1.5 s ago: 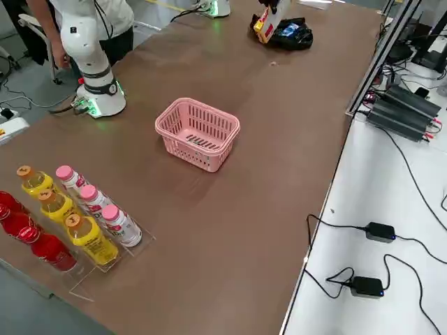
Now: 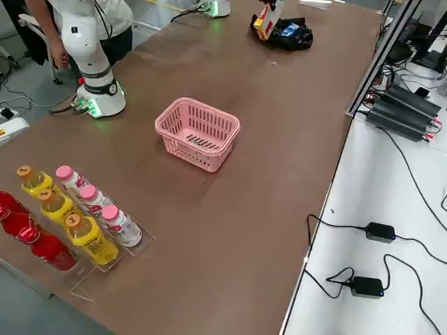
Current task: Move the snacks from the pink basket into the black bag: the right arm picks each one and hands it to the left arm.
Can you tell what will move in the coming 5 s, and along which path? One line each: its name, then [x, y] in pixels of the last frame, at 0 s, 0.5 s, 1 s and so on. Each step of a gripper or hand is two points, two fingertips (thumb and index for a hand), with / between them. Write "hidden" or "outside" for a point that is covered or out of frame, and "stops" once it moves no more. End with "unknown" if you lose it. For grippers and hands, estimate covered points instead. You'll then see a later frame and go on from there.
yellow and white snack box: [270, 17] [275, 17] [277, 16] [278, 16] [279, 16] [280, 16] [282, 19] [285, 23] [288, 27] stops
human hand: [68, 63]/[65, 68] [69, 57]/[66, 61] [71, 58]/[68, 62] [73, 62]/[70, 67] [74, 64]/[70, 68] [74, 65]/[70, 69] [75, 66]/[71, 70] [77, 67]/[73, 71] [78, 68]/[75, 71] outside outside
robot's left gripper: outside outside outside outside outside outside [293, 8]/[290, 6] [296, 12]/[292, 9] [305, 8]/[294, 3] outside outside
robot's right gripper: [273, 9]/[270, 9] [274, 8]/[270, 8] [280, 5]/[267, 3] [281, 19]/[266, 13] [263, 63]/[257, 45] [229, 90]/[232, 70] [213, 101]/[220, 83] [199, 109]/[210, 92] [193, 122]/[206, 107] [192, 133]/[207, 118] [196, 143]/[210, 130]

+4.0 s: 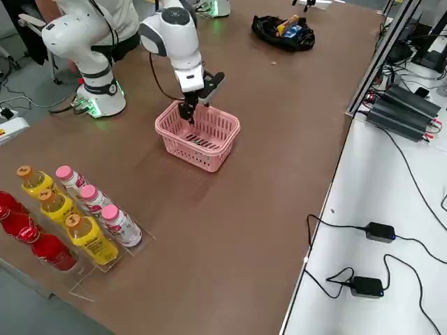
robot's left gripper: [305, 8]/[294, 3] outside outside outside outside outside outside outside stops
robot's right gripper: [193, 122]/[206, 107] [192, 133]/[207, 118] [196, 143]/[210, 130] [195, 147]/[209, 134] [194, 148]/[208, 135] [192, 151]/[205, 137] [190, 153]/[203, 139] [190, 153]/[202, 139] [190, 153]/[201, 140] [190, 154]/[201, 142] [192, 153]/[199, 145]

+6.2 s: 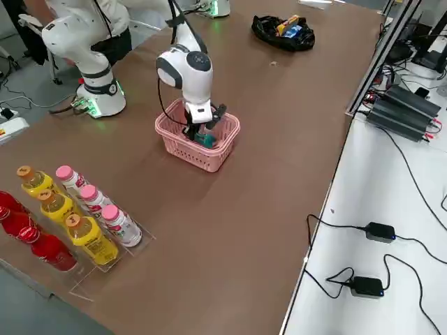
teal snack packet: [200, 137] [197, 126] [218, 97] [240, 68] [261, 39] hidden hidden hidden hidden hidden hidden
human hand: outside [62, 65]/[58, 70] outside outside [58, 56]/[54, 61] [55, 60]/[51, 66] [50, 67]/[46, 73] [46, 72]/[41, 78] [44, 71]/[40, 76] [46, 70]/[42, 75] [50, 70]/[46, 76]
robot's right gripper: [192, 138]/[196, 133] [189, 127]/[193, 121] [198, 108]/[201, 101] [227, 77]/[228, 71] [256, 50]/[254, 44] [276, 21]/[271, 16] [281, 5]/[275, 2] outside outside stops

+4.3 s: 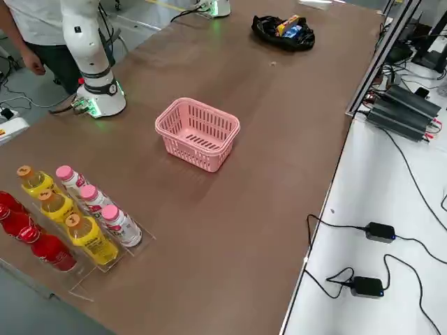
human hand: [43, 70]/[39, 75] [50, 70]/[46, 75] [50, 70]/[47, 76] [50, 70]/[47, 76] [50, 71]/[46, 77] [50, 71]/[46, 77] [50, 72]/[47, 77] [50, 72]/[47, 77] [55, 71]/[51, 77] [58, 71]/[54, 77] outside
robot's left gripper: outside outside outside outside outside outside outside outside outside [286, 3]/[286, 3] [293, 3]/[293, 1]
robot's right gripper: outside outside outside outside outside outside outside outside [289, 7]/outside [274, 36]/[268, 20] [243, 53]/[246, 35]

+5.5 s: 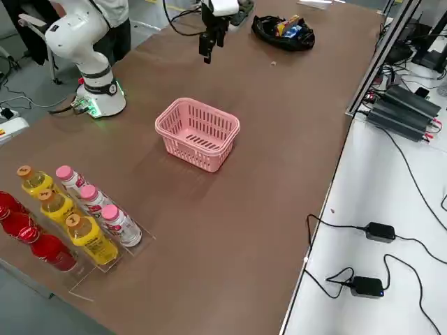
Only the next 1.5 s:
robot's right gripper: [208, 62]/[220, 47] [182, 74]/[201, 61] [173, 48]/[195, 36] [180, 31]/[201, 18]

